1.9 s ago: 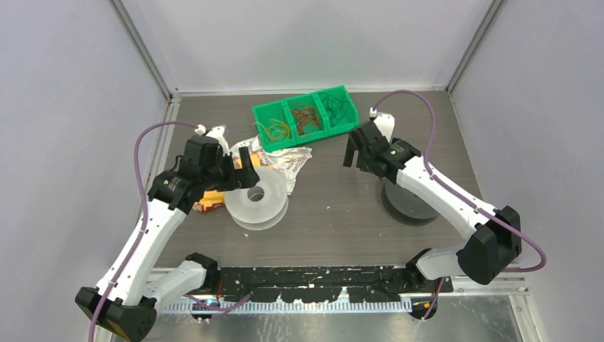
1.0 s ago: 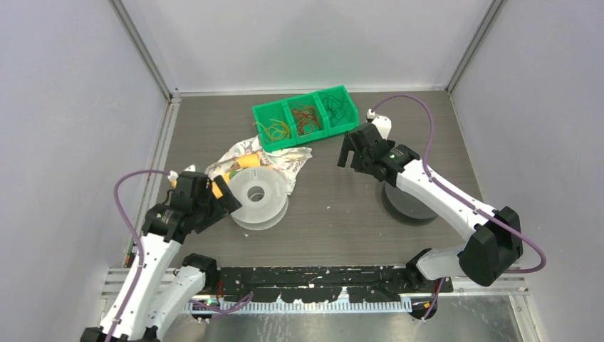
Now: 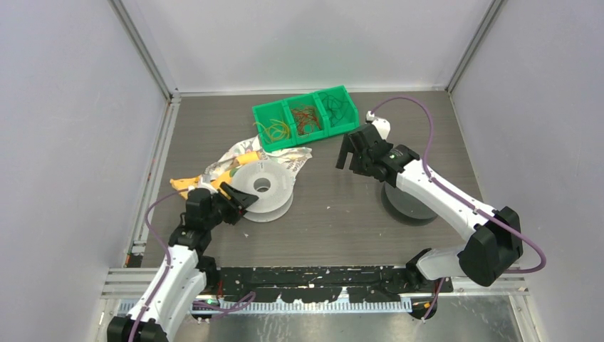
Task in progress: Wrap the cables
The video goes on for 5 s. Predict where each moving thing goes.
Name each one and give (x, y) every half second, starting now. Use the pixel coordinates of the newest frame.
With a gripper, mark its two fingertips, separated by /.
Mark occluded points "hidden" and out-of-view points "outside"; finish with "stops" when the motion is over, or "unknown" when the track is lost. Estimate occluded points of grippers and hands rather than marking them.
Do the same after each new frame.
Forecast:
white spool: (263, 191) (244, 172) (281, 196) (317, 173) (317, 174) (314, 176) (315, 174) (317, 170) (322, 165) (326, 159) (332, 152)
yellow and white patterned cloth: (244, 173) (254, 163) (257, 170) (249, 173) stops
robot's left gripper: (249, 207)/(255, 197) (237, 180)/(238, 180) (267, 198)/(268, 198) (308, 178)/(309, 178) (310, 187)/(311, 188) (309, 177)/(321, 187) (274, 147)/(299, 152) (276, 156)/(301, 161) (252, 149)/(277, 149) (254, 153)/(278, 152) (262, 156)/(285, 154)
robot's right gripper: (341, 163)/(369, 169) (343, 166)/(371, 173) (351, 158)/(379, 166) (360, 156)/(389, 164) (397, 144)/(426, 158) (383, 150)/(413, 162) (375, 153)/(404, 164) (362, 127)/(386, 134) (345, 109)/(358, 115) (340, 111)/(350, 116) (349, 100)/(349, 100)

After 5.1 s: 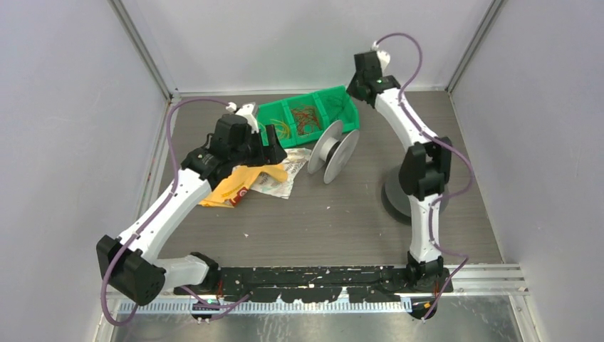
white spool: (333, 151) (339, 145) (344, 140) (345, 138) (345, 137) (344, 139) (342, 140) (341, 142) stops
thin green cable: (343, 102) (395, 77) (423, 108) (381, 133) (367, 138) (363, 142) (360, 142) (359, 141) (349, 142) (341, 143) (341, 141)
robot's left gripper: (263, 156)/(285, 154) (276, 147)/(297, 145) (294, 138)/(313, 139) (329, 128)/(345, 134) (348, 128)/(363, 139) (347, 122)/(361, 130) (352, 124)/(356, 127) (347, 122)/(348, 122) (332, 107)/(333, 107) (326, 105)/(327, 105) (318, 105)/(319, 105)
robot's right gripper: (352, 92)/(352, 92) (438, 22)/(438, 22) (477, 66)/(477, 66) (392, 126)/(392, 126) (375, 134)/(375, 134) (370, 140)/(370, 140) (369, 144)/(369, 144) (371, 141)/(389, 148) (367, 142)/(383, 151) (333, 160)/(351, 162) (335, 171)/(354, 162)

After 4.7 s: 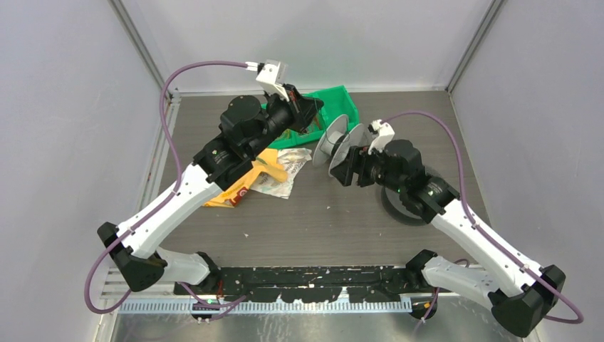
white spool: (338, 145) (338, 145) (338, 145) (338, 145) (338, 145) (339, 148) (335, 156) (326, 166) (329, 167) stops
thin green cable: (341, 142) (342, 141) (343, 140) (357, 150) (370, 163) (375, 162) (370, 166) (363, 168) (364, 170) stops
robot's left gripper: (321, 102)/(322, 102) (318, 104)/(319, 105) (315, 106)/(316, 106) (321, 117)/(341, 122) (309, 122)/(329, 128) (323, 137)/(328, 139) (319, 150)/(320, 150) (312, 156)/(314, 157) (312, 149)/(321, 156) (312, 144)/(323, 151) (326, 123)/(338, 134)
robot's right gripper: (332, 171)/(350, 167) (324, 169)/(344, 158) (333, 153)/(333, 153) (425, 140)/(425, 140) (404, 144)/(404, 144) (386, 148)/(386, 148) (387, 147)/(387, 147) (372, 164)/(372, 164) (368, 164)/(368, 164) (362, 167)/(362, 167) (361, 172)/(361, 172)

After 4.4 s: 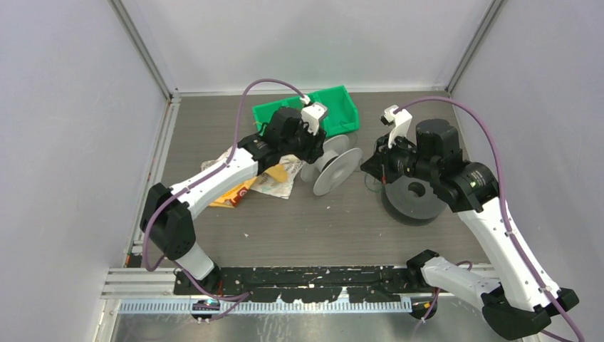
thin green cable: (365, 172) (363, 173) (362, 175) (360, 176) (358, 177) (356, 179) (355, 180) (353, 181) (351, 182) stops
robot's left gripper: (312, 145)/(323, 152) (322, 120)/(335, 131) (350, 155)/(360, 165) (368, 164)/(374, 171) (372, 151)/(373, 151) (372, 145)/(372, 146) (373, 149)/(374, 150) (373, 150)/(373, 151) (373, 150)/(373, 151) (356, 137)/(368, 158) (307, 127)/(325, 142)
robot's right gripper: (363, 166)/(363, 166) (361, 171)/(361, 171) (361, 173)/(361, 173) (360, 173)/(360, 173) (382, 186)/(389, 182) (378, 185)/(399, 175) (366, 145)/(377, 143) (369, 148)/(377, 147) (368, 152)/(373, 151) (374, 148)/(374, 148) (342, 131)/(342, 131)

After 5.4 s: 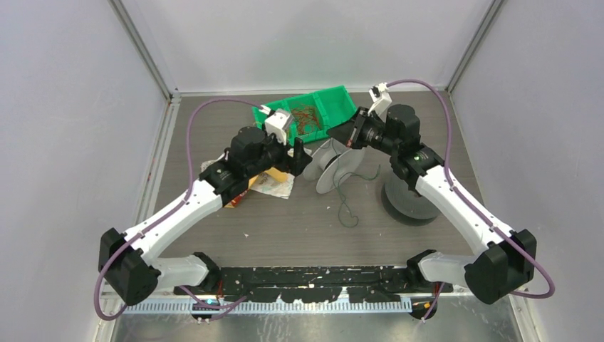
thin green cable: (346, 186) (344, 187) (342, 188) (340, 188) (338, 189) (336, 190) (334, 191) (331, 192) (329, 192) stops
robot's left gripper: (291, 147)/(311, 157) (296, 155)/(313, 164) (299, 153)/(316, 163) (306, 155)/(322, 164) (305, 151)/(324, 160) (295, 134)/(311, 139) (309, 142)/(315, 143) (315, 141)/(318, 142) (315, 140)/(316, 140) (306, 131)/(307, 132) (305, 156)/(305, 157)
robot's right gripper: (329, 132)/(329, 132) (328, 132)/(328, 132) (335, 126)/(335, 126) (330, 135)/(330, 135) (329, 132)/(329, 132) (333, 129)/(333, 129) (332, 129)/(332, 129) (333, 129)/(333, 129) (333, 132)/(333, 135) (346, 134)/(360, 134) (314, 152)/(326, 143)

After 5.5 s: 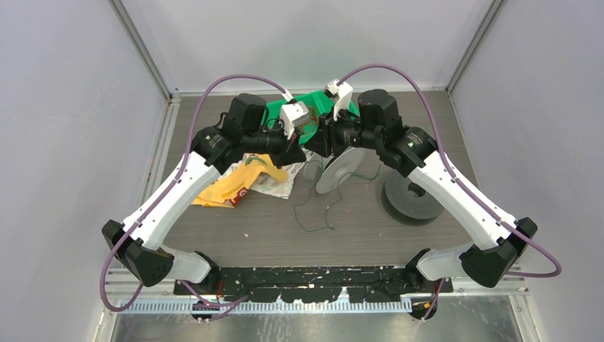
robot's left gripper: (306, 158)/(306, 159) (305, 159)/(305, 160) (304, 160)/(305, 161) (304, 160)/(305, 161) (303, 161)/(304, 163) (295, 150)/(308, 165) (294, 145)/(311, 154) (302, 148)/(318, 154) (308, 145)/(323, 151) (310, 147)/(322, 152) (313, 146)/(326, 151)
robot's right gripper: (305, 146)/(311, 141) (304, 150)/(308, 147) (304, 153)/(309, 149) (305, 155)/(310, 151) (308, 155)/(308, 155) (323, 151)/(323, 151) (319, 141)/(319, 141) (321, 134)/(321, 134) (320, 133)/(320, 133) (322, 140)/(322, 140) (323, 138)/(323, 138)

